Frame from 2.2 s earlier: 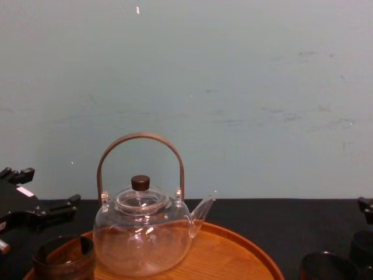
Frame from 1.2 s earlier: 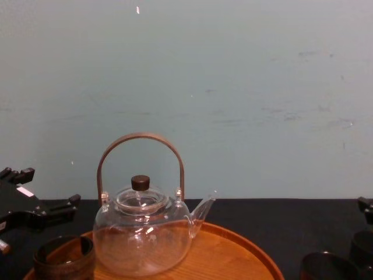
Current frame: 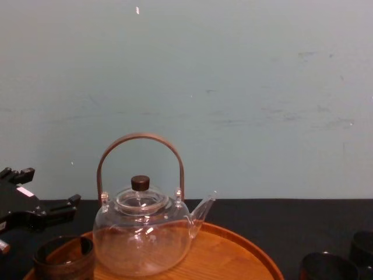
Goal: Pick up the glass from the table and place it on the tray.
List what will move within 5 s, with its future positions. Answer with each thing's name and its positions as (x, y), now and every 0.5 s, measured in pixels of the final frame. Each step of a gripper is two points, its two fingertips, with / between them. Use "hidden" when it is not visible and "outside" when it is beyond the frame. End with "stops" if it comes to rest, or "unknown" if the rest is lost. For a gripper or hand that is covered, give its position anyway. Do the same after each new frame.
smoky glass cup: (365, 254) (365, 254) (365, 254) (365, 254) (365, 254) (365, 254) (365, 254) (365, 254) (365, 253) (366, 251) (367, 246)
right gripper: outside outside outside outside outside (358, 253)/(372, 229) (354, 253)/(372, 229) (353, 253)/(372, 231) (353, 253)/(372, 234) (354, 249)/(372, 231) (357, 244)/(372, 226)

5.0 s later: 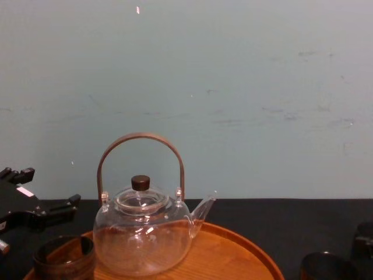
smoky glass cup: (367, 246) hidden hidden hidden (369, 272) (364, 271) (347, 271) (316, 269) (281, 267) (248, 264) (214, 262)
right gripper: (357, 244)/(372, 226) outside outside outside outside (363, 279)/(372, 261) (335, 279)/(360, 258) (297, 279)/(326, 249) (261, 279)/(290, 241) (225, 279)/(256, 235) (190, 279)/(221, 229)

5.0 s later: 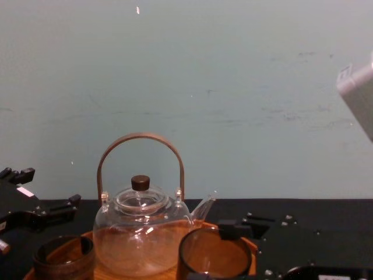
smoky glass cup: (214, 262) (211, 270) (209, 275) (210, 276) (210, 277) stops
right gripper: (190, 279)/(221, 229) (187, 279)/(217, 247) (186, 279)/(216, 260) (187, 279)/(217, 265) (188, 279)/(218, 269) (189, 279)/(219, 272) (189, 279)/(220, 271) (188, 279)/(221, 270) (190, 279)/(223, 270) (216, 279)/(245, 265) (257, 279)/(286, 257)

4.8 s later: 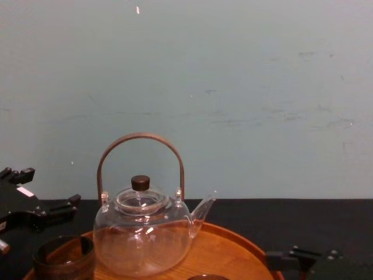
right gripper: (240, 279)/(268, 261) (284, 279)/(312, 251) (336, 236)/(364, 200) (336, 236)/(364, 200) (345, 253)/(367, 221) (355, 270)/(371, 241) (358, 279)/(372, 254) (353, 279)/(372, 255) (344, 279)/(370, 257) (330, 279)/(360, 257) (319, 279)/(349, 258)

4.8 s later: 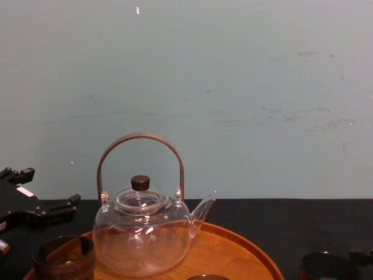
smoky glass cup: (329, 272) (329, 272) (329, 272) (329, 272) (330, 271) (330, 270) (341, 262) (326, 238) (308, 217) (275, 216) (256, 225)
right gripper: (322, 279)/(352, 258) (314, 279)/(343, 258) (309, 279)/(338, 259) (311, 279)/(337, 261) (312, 279)/(336, 263) (312, 279)/(336, 262) (323, 271)/(350, 246) (307, 241)/(337, 218) (288, 216)/(319, 195) (256, 215)/(286, 194) (237, 225)/(267, 203)

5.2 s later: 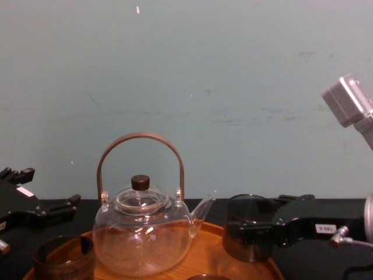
smoky glass cup: (249, 228) (241, 242) (238, 252) (239, 256) stops
right gripper: (230, 229)/(259, 206) (220, 242)/(251, 219) (218, 253)/(248, 230) (218, 259)/(248, 235) (218, 261)/(249, 235) (218, 261)/(250, 234) (224, 260)/(258, 232) (253, 248)/(285, 222) (303, 225)/(334, 201) (346, 192)/(372, 171) (351, 190)/(372, 169)

